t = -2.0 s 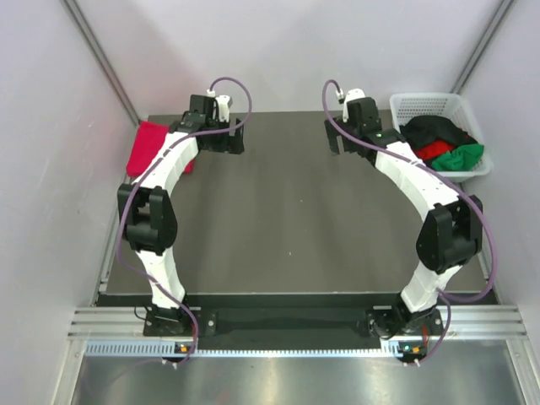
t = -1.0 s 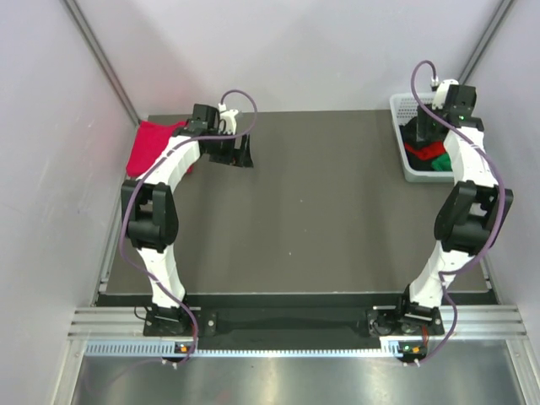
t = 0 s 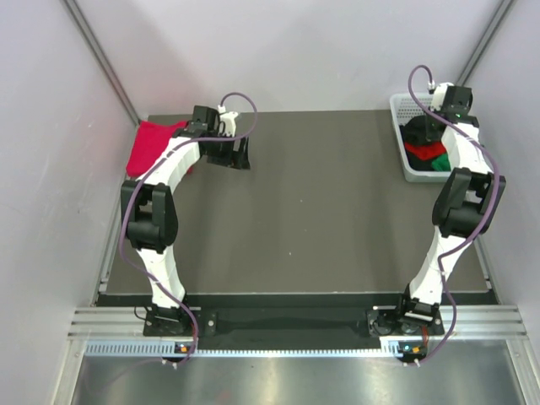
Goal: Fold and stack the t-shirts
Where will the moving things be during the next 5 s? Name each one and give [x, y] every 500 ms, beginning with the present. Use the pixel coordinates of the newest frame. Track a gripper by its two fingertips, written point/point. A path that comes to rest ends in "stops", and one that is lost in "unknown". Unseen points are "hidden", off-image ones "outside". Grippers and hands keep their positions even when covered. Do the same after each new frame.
black t-shirt: [433, 131] [389, 98] [320, 116] [300, 204] stops
robot's left gripper: [230, 164]/[249, 168] [209, 154]/[234, 154] [199, 154]/[225, 154] [197, 158]/[222, 161] [197, 163]/[220, 166] [199, 156]/[222, 159] [198, 159]/[221, 162] [198, 160]/[221, 164] [199, 160]/[222, 164] [215, 161]/[237, 165] [266, 177]/[281, 182]
robot's right gripper: [434, 136]/[434, 136] [406, 68]/[407, 68] [352, 101]/[374, 86] [318, 205]/[321, 194] [317, 240]/[317, 235] [337, 225]/[339, 221] [336, 229]/[338, 225] [334, 222]/[335, 219] [336, 219]/[336, 219] [335, 159]/[338, 154] [343, 201]/[347, 192]

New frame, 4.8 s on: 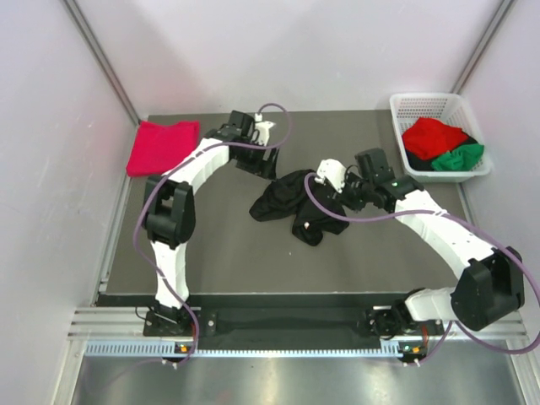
black t-shirt: [300, 204] [299, 204] [294, 200] [292, 199] [290, 196] [285, 182] [280, 193] [282, 202] stops
robot's left gripper: [257, 172]/[275, 178] [274, 185]/[274, 185] [251, 167]/[251, 167] [250, 170]/[250, 170] [241, 164]/[241, 164] [225, 134]/[225, 134] [226, 152]/[226, 152] [221, 164]/[230, 167] [230, 187]/[238, 190] [252, 199]/[257, 201] [254, 203]/[261, 207]
robot's right gripper: [342, 202]/[346, 193] [342, 212]/[345, 203] [323, 220]/[325, 210] [323, 216]/[324, 208] [328, 199]/[328, 199] [347, 136]/[347, 136] [349, 175]/[349, 175] [340, 182]/[340, 182] [337, 185]/[337, 185] stops

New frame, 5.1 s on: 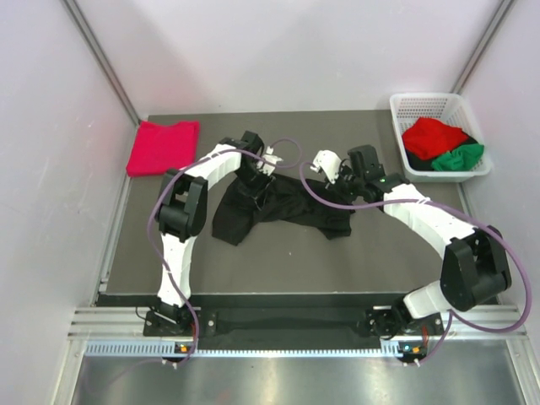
black t-shirt: [282, 202] [281, 203] [277, 203] [275, 209] [275, 209] [277, 209] [277, 209] [277, 209] [277, 209] [277, 209] [275, 190]
robot's left gripper: [256, 205]/[262, 209] [253, 193]/[253, 193] [212, 171]/[212, 171] [190, 180]/[195, 182] [193, 199]/[199, 202] [190, 199]/[197, 206] [198, 194]/[203, 200] [198, 200]/[202, 206] [198, 204]/[202, 210] [201, 202]/[201, 202] [204, 166]/[204, 166]
robot's right gripper: [338, 189]/[338, 189] [339, 189]/[339, 189] [347, 201]/[347, 200] [355, 212]/[355, 212] [352, 200]/[352, 200] [349, 195]/[349, 194] [349, 195]/[349, 194] [349, 195]/[349, 195] [349, 195]/[349, 194] [349, 194]/[349, 194] [351, 188]/[351, 188]

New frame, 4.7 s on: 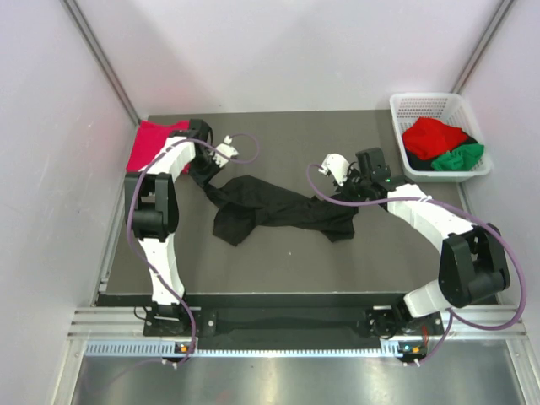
black t-shirt: [278, 208] [273, 173] [276, 166] [288, 189] [291, 190] [291, 190] [291, 190] [292, 185] [298, 175] [288, 189] [281, 197]
robot's left gripper: [205, 189]/[205, 189] [197, 127]/[197, 127] [195, 121]/[195, 121] [210, 164]/[210, 164] [214, 170]/[214, 170] [214, 173]/[214, 173] [215, 173]/[215, 173] [214, 170]/[214, 170] [199, 116]/[199, 116] [204, 106]/[204, 106] [218, 138]/[218, 138]
robot's right gripper: [348, 193]/[349, 193] [355, 157]/[355, 157] [359, 151]/[361, 148] [344, 184]/[350, 176] [351, 194]/[356, 187] [349, 204]/[353, 197] [348, 208]/[351, 202] [353, 198]/[353, 198] [374, 133]/[374, 133] [359, 155]/[359, 155] [348, 157]/[355, 147]

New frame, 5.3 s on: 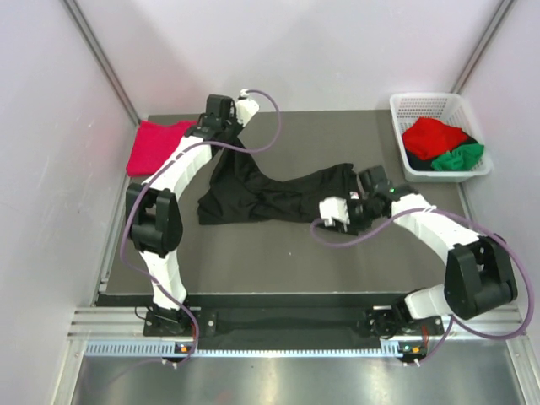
black t-shirt: [281, 197] [281, 197] [281, 197] [281, 197] [284, 191] [291, 174] [295, 156] [307, 158] [304, 207] [292, 253] [289, 241]
robot's left gripper: [227, 134]/[227, 134] [225, 149]/[225, 149] [224, 149]/[224, 149] [225, 150]/[225, 150] [225, 149]/[225, 149] [214, 127]/[214, 127] [194, 85]/[194, 85] [150, 87]/[150, 87] [131, 112]/[131, 112] [199, 164]/[199, 164] [216, 166]/[216, 166]
robot's right gripper: [348, 227]/[346, 217] [345, 227]/[342, 220] [343, 222]/[341, 216] [342, 219]/[341, 216] [339, 198]/[339, 198] [368, 100]/[368, 100] [397, 74]/[397, 74] [451, 93]/[451, 93] [537, 131]/[537, 131] [394, 135]/[394, 135] [371, 147]/[371, 147]

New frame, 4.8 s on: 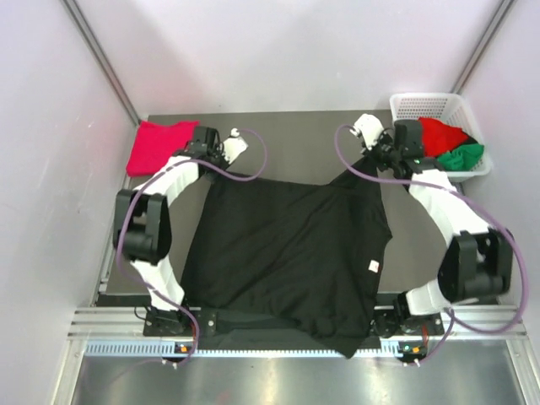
black t-shirt: [289, 251] [290, 220] [295, 205] [292, 194] [292, 196] [292, 197] [292, 199] [292, 202] [292, 206] [292, 209] [292, 211]
robot's left gripper: [216, 173]/[216, 173] [213, 153]/[213, 153] [210, 143]/[210, 143] [210, 132]/[210, 132] [211, 130]/[211, 130] [210, 134]/[210, 134] [210, 138]/[210, 138] [211, 142]/[211, 142] [207, 149]/[207, 149] [205, 169]/[205, 169] [203, 177]/[203, 177]
robot's right gripper: [374, 152]/[374, 152] [365, 115]/[365, 115] [360, 107]/[360, 107] [359, 100]/[359, 100] [349, 122]/[349, 122] [354, 134]/[354, 134] [360, 132]/[360, 132] [369, 136]/[369, 136] [367, 150]/[367, 150] [366, 165]/[366, 165] [364, 177]/[364, 177]

